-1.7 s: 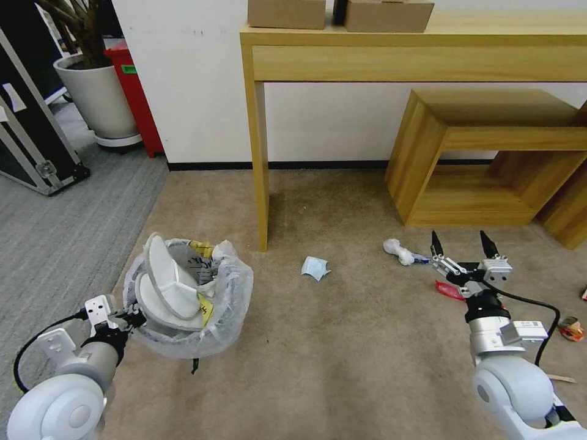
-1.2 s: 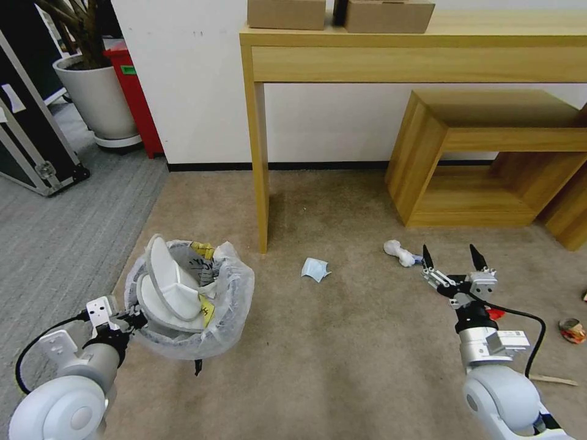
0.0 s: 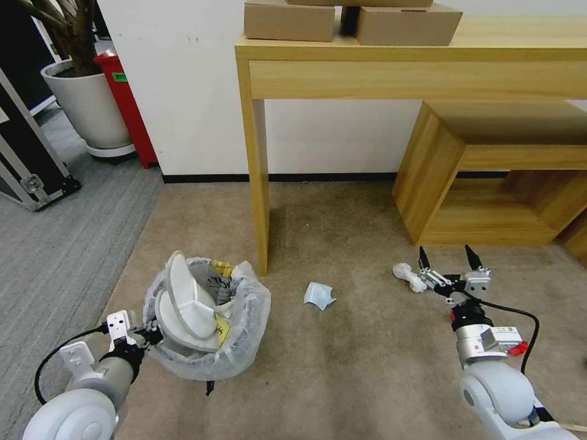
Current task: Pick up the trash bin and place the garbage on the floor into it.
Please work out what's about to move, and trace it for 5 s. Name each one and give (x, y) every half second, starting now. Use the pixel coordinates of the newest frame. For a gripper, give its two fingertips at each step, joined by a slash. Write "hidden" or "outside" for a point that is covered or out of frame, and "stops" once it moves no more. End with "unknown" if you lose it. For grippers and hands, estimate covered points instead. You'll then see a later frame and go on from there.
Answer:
trash bin with plastic liner: (207, 319) (206, 320) (206, 321) (205, 321) (205, 322) (204, 321) (200, 320) (194, 321) (192, 321) stops
light blue face mask: (319, 295) (320, 306) (321, 317) stops
white and blue plastic wrapper: (415, 279) (419, 289) (424, 299) stops
robot's left gripper: (163, 315)/(163, 315) (162, 318)/(162, 318) (162, 317)/(162, 317) (162, 318)/(162, 318) (162, 318)/(162, 318) (160, 317)/(160, 317) (156, 319)/(156, 319) (150, 320)/(150, 320) (148, 321)/(148, 321) stops
robot's right gripper: (468, 248)/(422, 248) (464, 249)/(419, 249) (458, 250)/(414, 250) (452, 247)/(409, 250) (451, 251)/(408, 253) (451, 250)/(408, 251) (385, 274)/(351, 272) (354, 300)/(323, 304) (347, 316)/(318, 323) (332, 316)/(304, 324) (326, 315)/(303, 322)

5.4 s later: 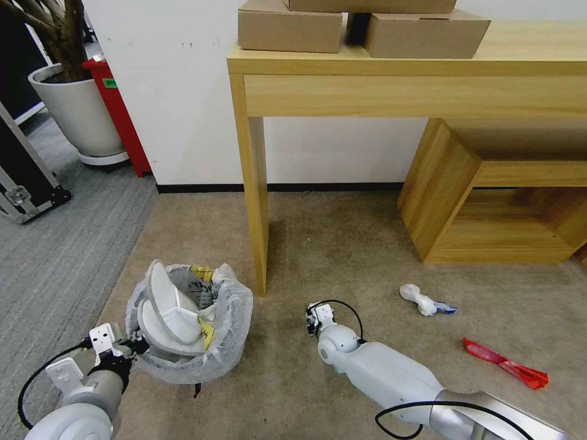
light blue face mask: (320, 318) (320, 313) (286, 262) (244, 263) (220, 282) (213, 290) (206, 299) (203, 301) (201, 301) (199, 302) (200, 320)
robot's right gripper: (319, 315)/(309, 319) (316, 307)/(316, 307) (300, 253)/(300, 253) (229, 270)/(229, 271) (216, 301)/(216, 301) (215, 309)/(215, 309) (202, 303)/(202, 303) (186, 311)/(185, 311) (184, 310)/(180, 313) (209, 295)/(185, 315) (218, 289)/(184, 319)

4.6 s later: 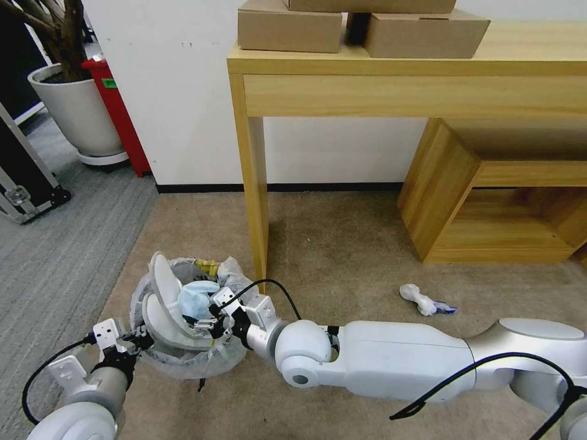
trash bin with plastic liner: (194, 317) (193, 321) (191, 324) (189, 322) (188, 314) (190, 307) (194, 302) (194, 302) (194, 304) (192, 309) (198, 320)
light blue face mask: (198, 302) (201, 325) (200, 339) (195, 338) (193, 333) (194, 327) (197, 322) (198, 323) (198, 325) (195, 332) (199, 343)
white and blue plastic wrapper: (425, 301) (425, 301) (425, 301) (425, 301) (425, 301) (425, 301) (420, 299) (397, 290) (373, 282) (346, 276) (335, 273)
robot's left gripper: (150, 319)/(150, 319) (149, 321)/(149, 321) (147, 322)/(147, 322) (141, 318)/(141, 318) (141, 308)/(141, 308) (142, 301)/(142, 301) (148, 294)/(148, 294) (148, 294)/(148, 294) (147, 294)/(147, 294) (146, 296)/(147, 296) (159, 311)/(159, 311)
robot's right gripper: (210, 294)/(183, 317) (220, 286)/(187, 316) (233, 235)/(197, 255) (337, 181)/(303, 183) (437, 170)/(400, 165) (478, 196)/(435, 190) (489, 218)/(443, 210) (492, 225)/(445, 216) (495, 227)/(449, 217) (491, 227)/(444, 219) (484, 224)/(438, 217)

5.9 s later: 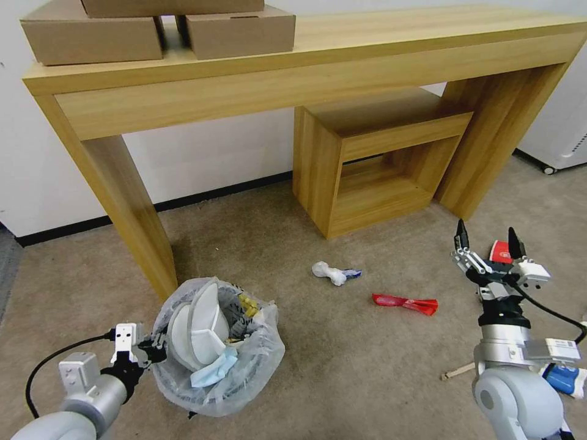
white and blue plastic wrapper: (335, 273) (333, 273) (332, 273) (328, 272) (320, 272) (320, 274) (321, 281) (323, 291) (324, 302) (326, 311) (326, 314)
robot's right gripper: (514, 232)/(463, 223) (509, 239)/(459, 232) (508, 242)/(458, 234) (507, 242)/(457, 235) (506, 243)/(456, 236) (507, 245)/(457, 238) (507, 246)/(456, 239) stops

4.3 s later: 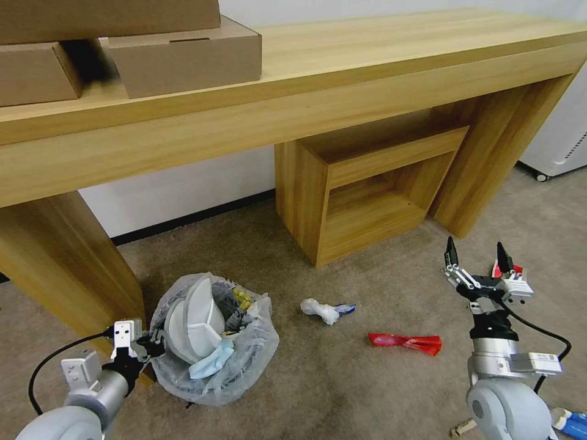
white and blue plastic wrapper: (326, 311) (326, 312) (327, 317) (327, 322) (327, 322) (327, 322) (327, 322) (327, 322) (328, 321) (329, 319) (311, 304)
robot's right gripper: (502, 246)/(453, 240) (502, 248)/(453, 242) (504, 248)/(454, 243) (487, 251)/(442, 243) (460, 270)/(422, 259) (385, 292)/(353, 296) (348, 302)/(327, 324) (341, 309)/(322, 332) (337, 311)/(321, 330) (331, 316)/(325, 324) (323, 296)/(323, 296)

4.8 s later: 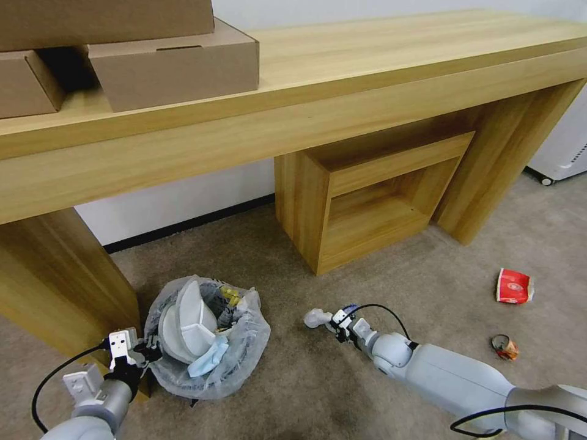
white and blue plastic wrapper: (329, 318) (284, 284) (244, 263) (223, 295) (208, 315) (203, 316) (195, 319) (192, 319) (191, 317) (191, 320) (192, 325)
robot's right gripper: (329, 317)/(328, 318) (319, 249)/(319, 249) (235, 271)/(235, 271) (218, 310)/(218, 311) (213, 313)/(213, 313) (211, 314)/(211, 315) (210, 324)/(209, 324) (207, 322)/(207, 323) (216, 313)/(198, 326) (230, 300)/(195, 328) (222, 296)/(187, 326)

